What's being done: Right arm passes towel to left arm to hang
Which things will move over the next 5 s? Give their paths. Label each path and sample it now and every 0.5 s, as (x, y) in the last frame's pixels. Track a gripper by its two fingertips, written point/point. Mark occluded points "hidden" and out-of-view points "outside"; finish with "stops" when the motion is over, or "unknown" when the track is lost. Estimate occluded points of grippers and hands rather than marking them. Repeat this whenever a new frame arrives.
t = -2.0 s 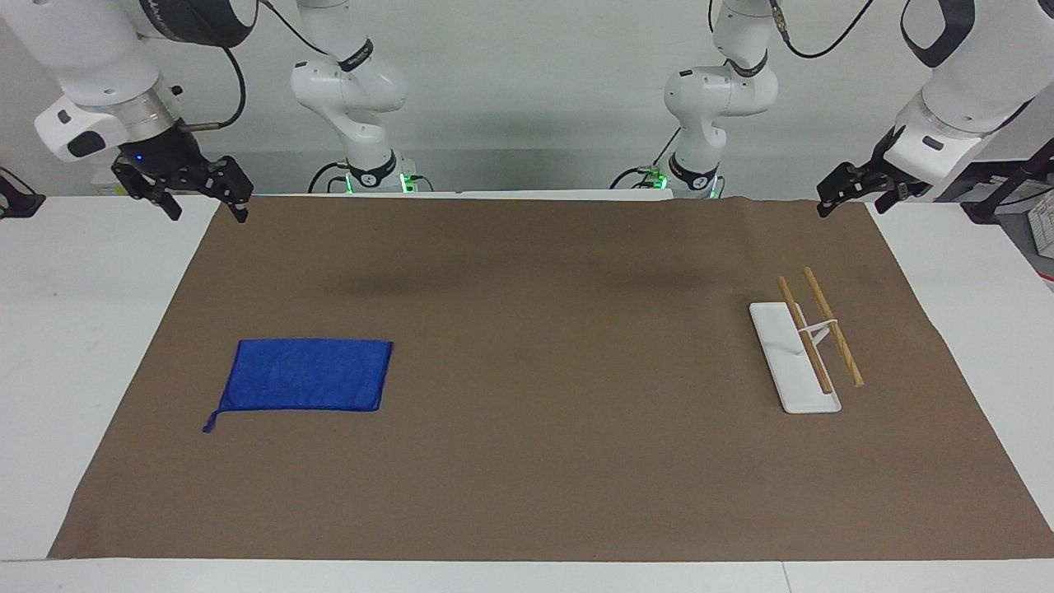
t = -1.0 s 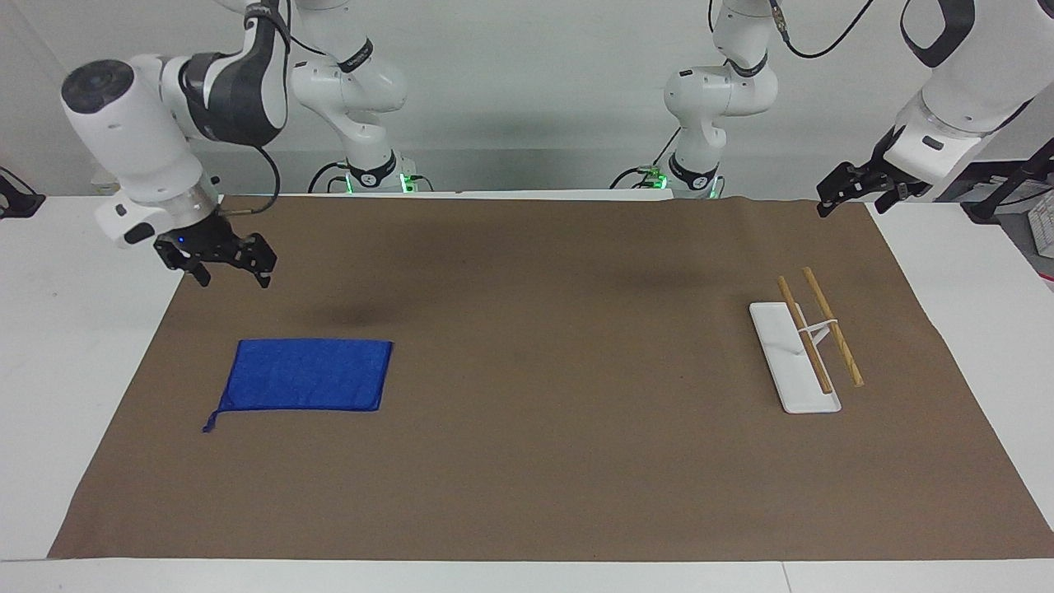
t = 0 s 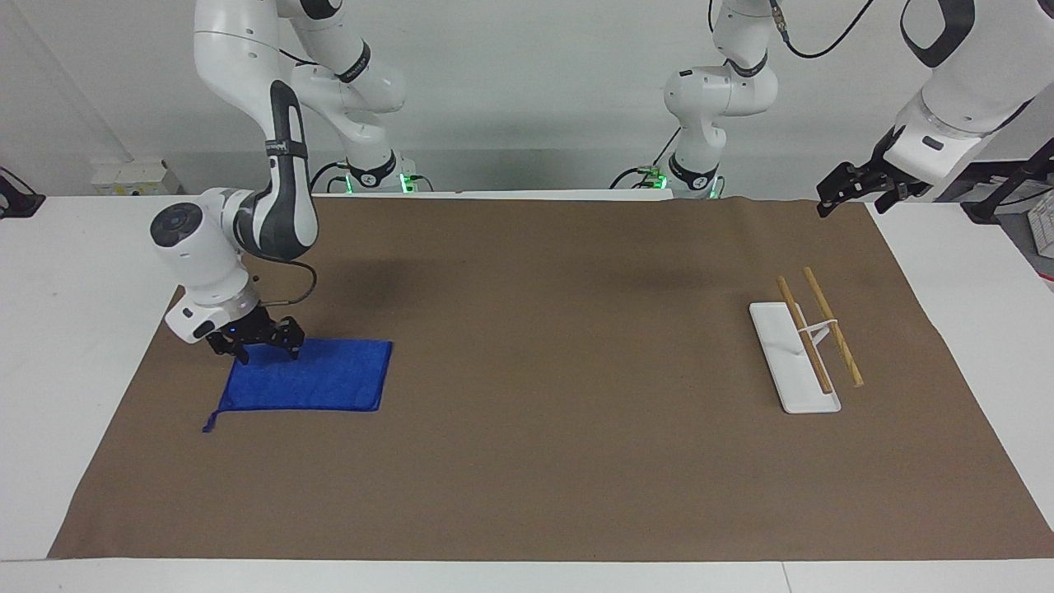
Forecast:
blue towel: (306, 376) (306, 375) (310, 374) (346, 376) (408, 345) (542, 294) (648, 273) (687, 255) (686, 253) (687, 256) (680, 275)
robot's left gripper: (825, 212)/(878, 207) (825, 212)/(878, 207) (825, 212)/(878, 207) (825, 212)/(878, 207) (823, 214)/(874, 204) (778, 260)/(786, 229) (753, 282)/(735, 242) (732, 290)/(712, 252) (719, 289)/(706, 265) (709, 278)/(708, 277) (709, 279)/(709, 278)
robot's right gripper: (251, 364)/(296, 359) (261, 370)/(296, 366) (278, 371)/(280, 370) (314, 355)/(316, 355) (409, 312)/(411, 313) (539, 267)/(541, 268) (643, 244)/(644, 245) (682, 228)/(682, 230) stops

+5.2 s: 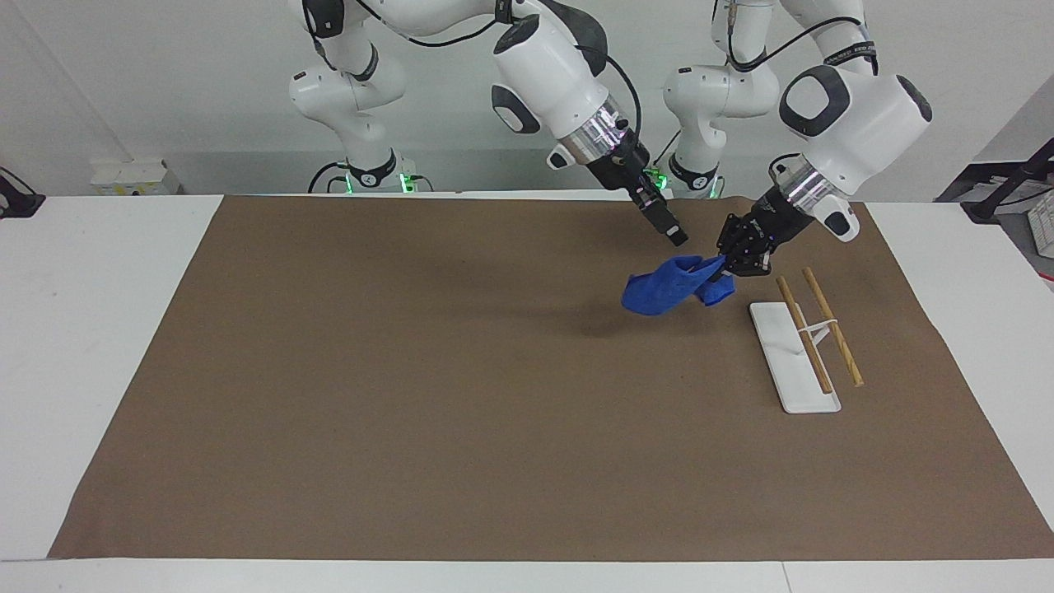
blue towel: (677, 285) (693, 307) (724, 315) (767, 325) (798, 331) (817, 332) (833, 333) stops
robot's left gripper: (711, 280)/(710, 279) (727, 292)/(727, 291) (741, 297)/(741, 297) (786, 313)/(786, 312) (824, 320)/(824, 319) (851, 323)/(851, 322) (874, 321)/(875, 321) (883, 322)/(884, 322) (907, 317)/(908, 317) (896, 316)/(898, 316) (868, 304)/(901, 309)
robot's right gripper: (676, 228)/(684, 241) (586, 261)/(626, 272) (389, 281)/(441, 280) (239, 246)/(300, 242) (209, 245)/(269, 241) (195, 229)/(255, 225) stops

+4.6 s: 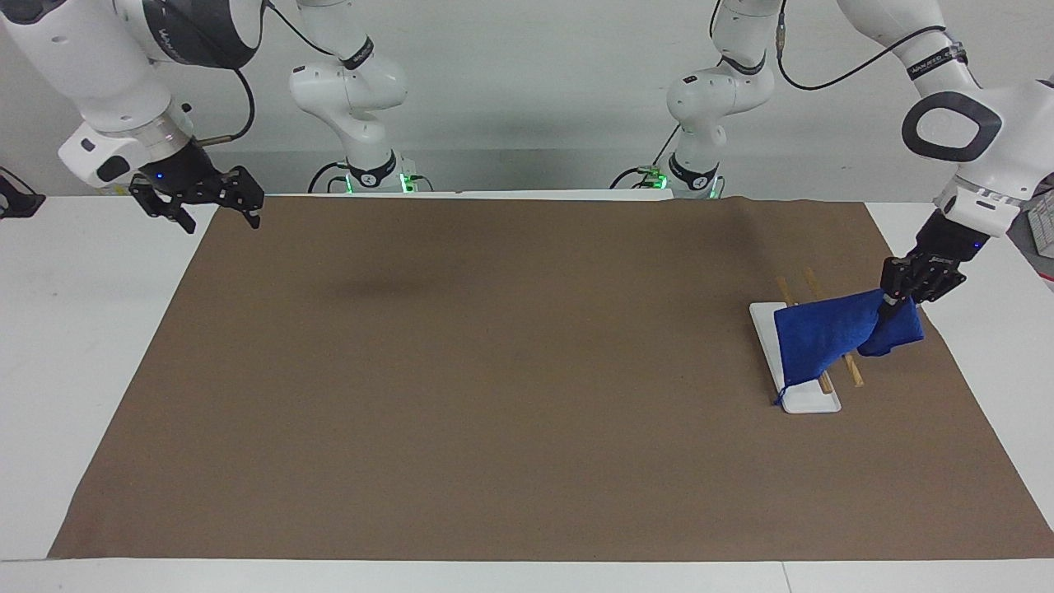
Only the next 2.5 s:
blue towel: (842, 334) (837, 337) (822, 343) stops
robot's left gripper: (888, 315)/(898, 316) (863, 300)/(901, 303) (855, 293)/(892, 290) (866, 271)/(909, 261) (829, 226)/(878, 221) (807, 221)/(858, 219)

